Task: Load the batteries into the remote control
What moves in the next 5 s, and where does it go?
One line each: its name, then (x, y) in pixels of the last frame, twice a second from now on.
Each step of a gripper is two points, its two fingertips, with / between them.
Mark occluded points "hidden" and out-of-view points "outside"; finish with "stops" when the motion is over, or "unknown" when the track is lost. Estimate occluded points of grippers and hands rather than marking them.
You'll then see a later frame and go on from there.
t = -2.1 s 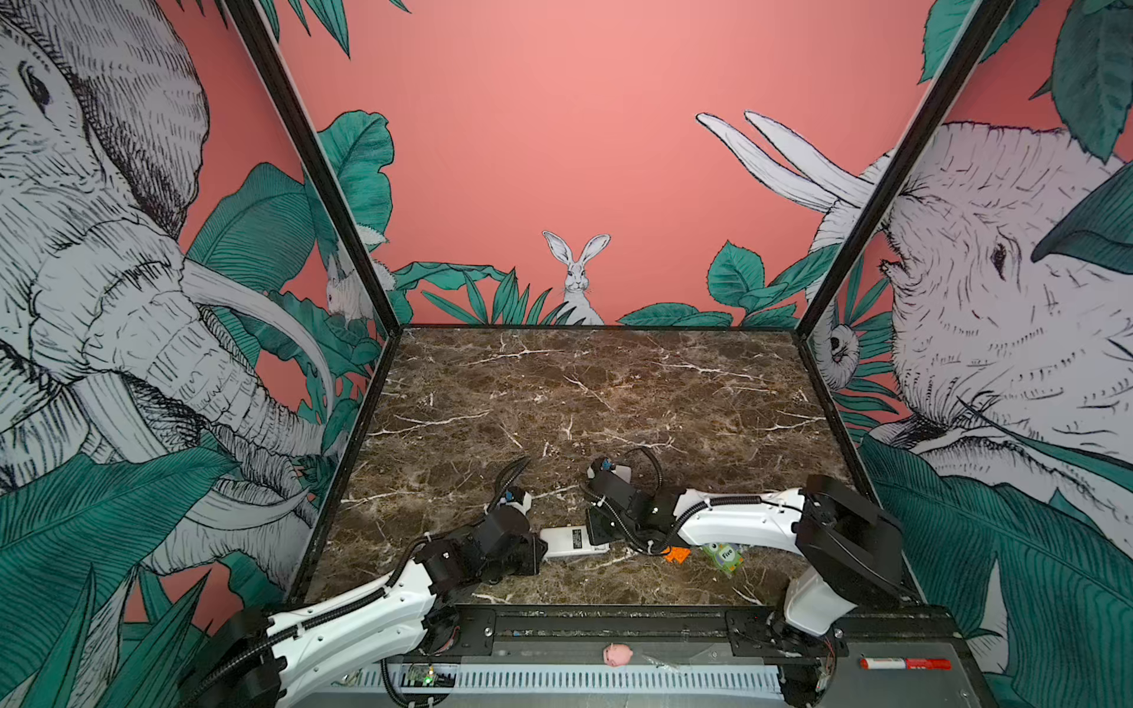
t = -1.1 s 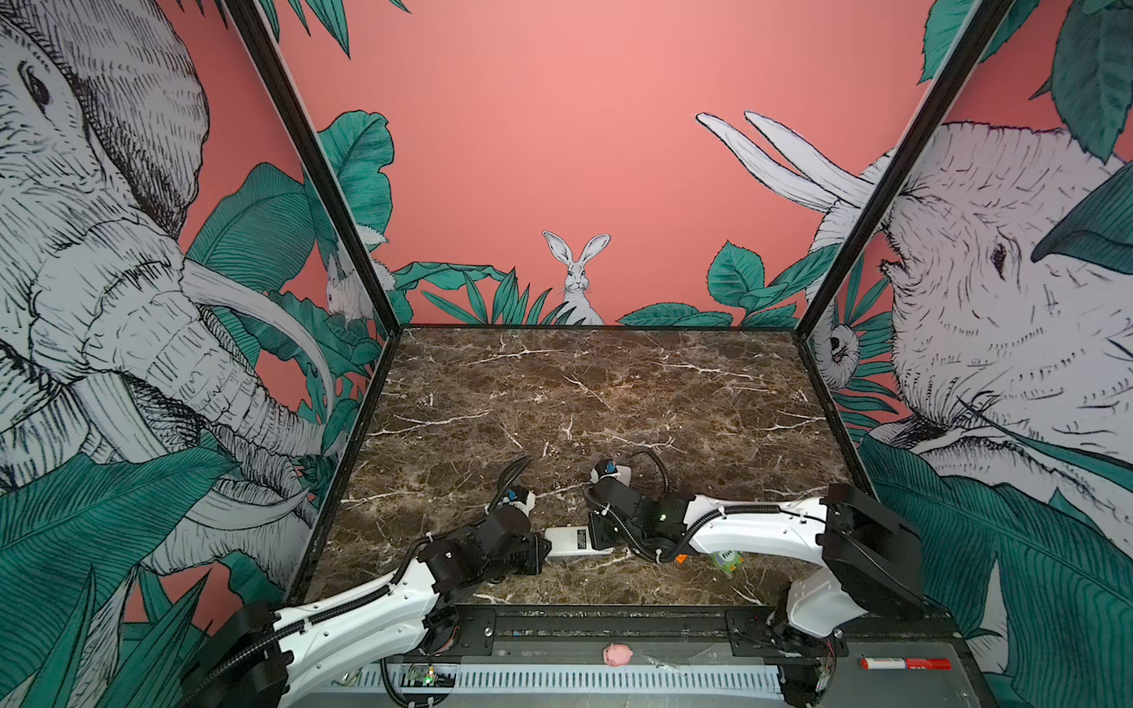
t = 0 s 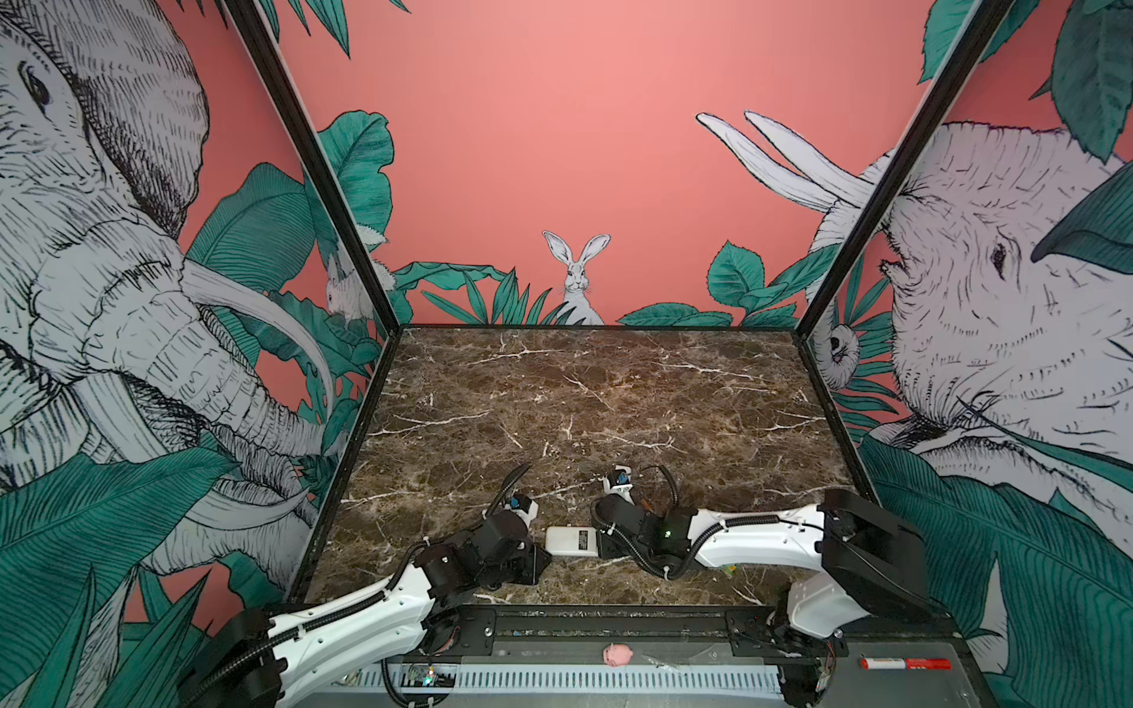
right gripper: (600, 556)/(602, 543) (598, 556)/(600, 543) (598, 556)/(600, 543) (598, 557)/(600, 545) (598, 559)/(600, 545) (594, 555)/(599, 544) (625, 536)/(634, 529) (632, 529)/(642, 524) (623, 539)/(633, 536) (615, 547)/(624, 546) (612, 549)/(621, 547)

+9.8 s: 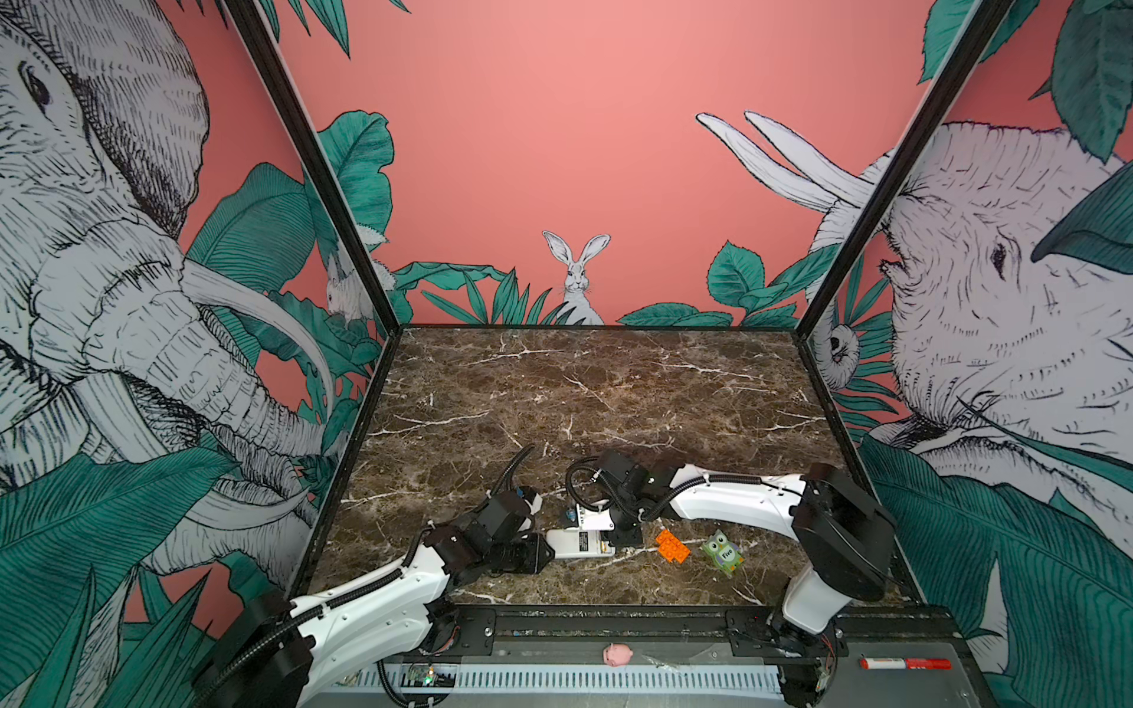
right gripper: (616, 545)/(628, 545) (617, 545)/(630, 545) (618, 545)/(630, 545) (616, 547)/(629, 547) (612, 548)/(624, 548) (610, 541)/(623, 542) (630, 515)/(641, 519) (644, 512)/(655, 517) stops

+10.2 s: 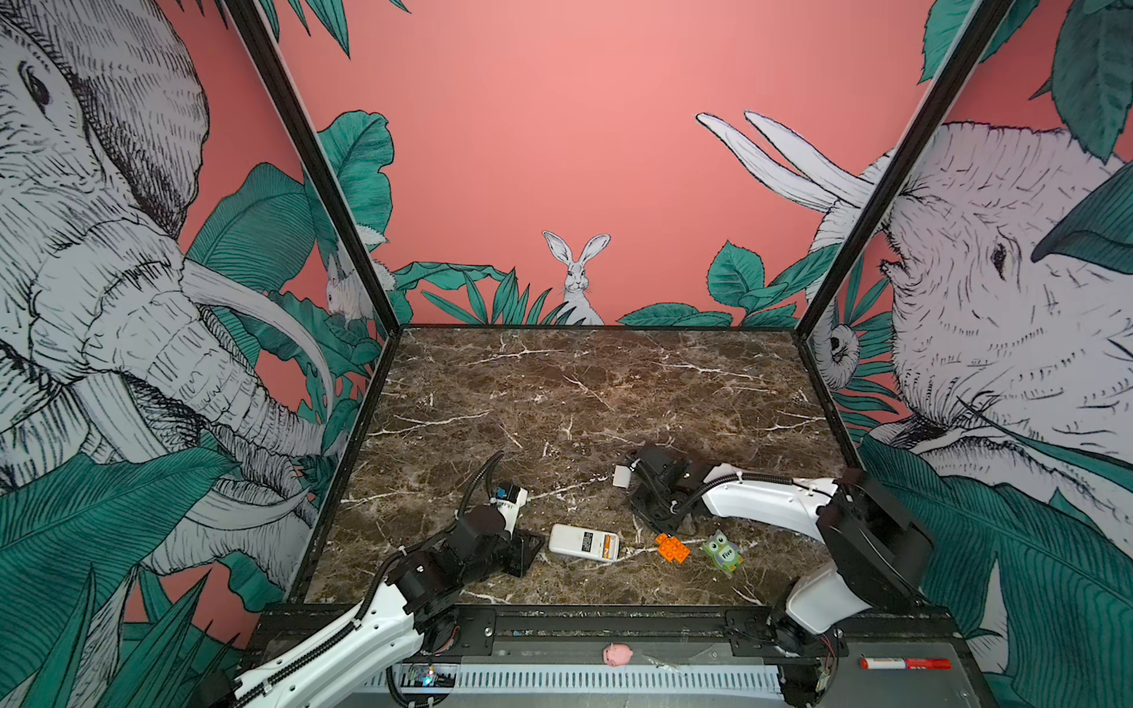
right gripper: (637, 515)/(659, 531) (637, 512)/(659, 527) (637, 510)/(657, 523) (638, 512)/(656, 521) (641, 518)/(653, 524) (641, 519)/(652, 522) (643, 515)/(651, 519) (644, 514)/(653, 517) (627, 527)/(636, 531) (614, 539)/(623, 543) (608, 547)/(617, 551)

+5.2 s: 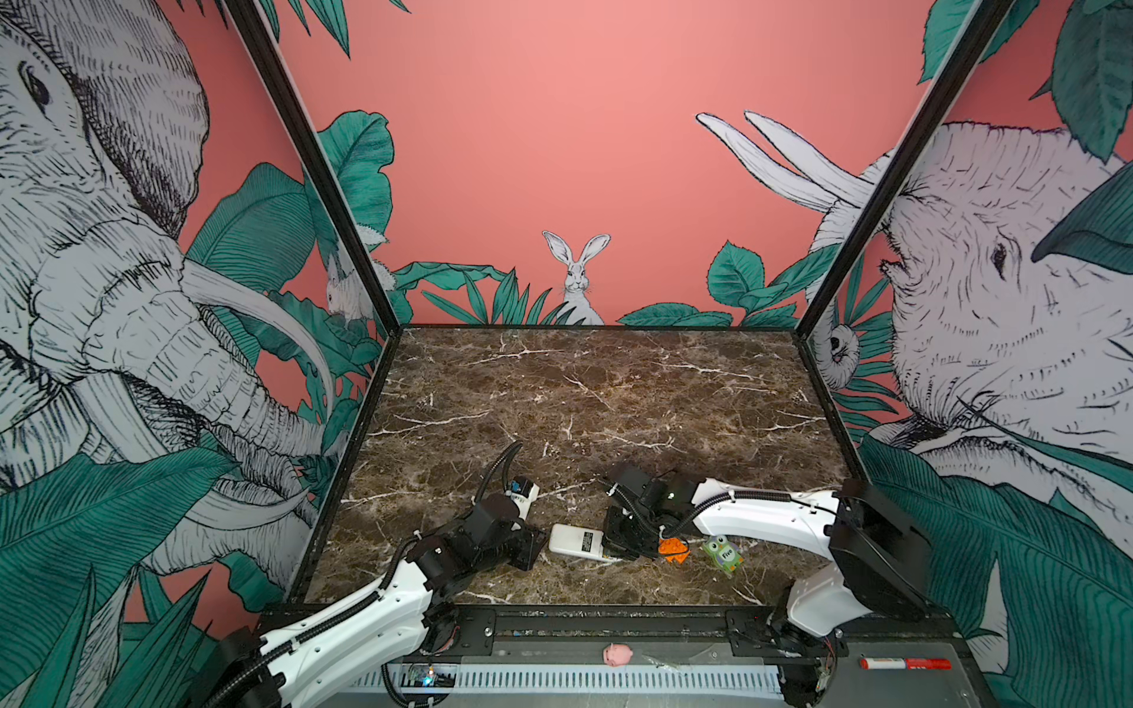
right gripper: (605, 550)/(614, 554) (604, 552)/(612, 556) (605, 554)/(614, 557) (609, 555)/(618, 559) (612, 552)/(621, 558) (616, 549)/(628, 555) (621, 549)/(634, 554) (616, 565)/(632, 572) stops

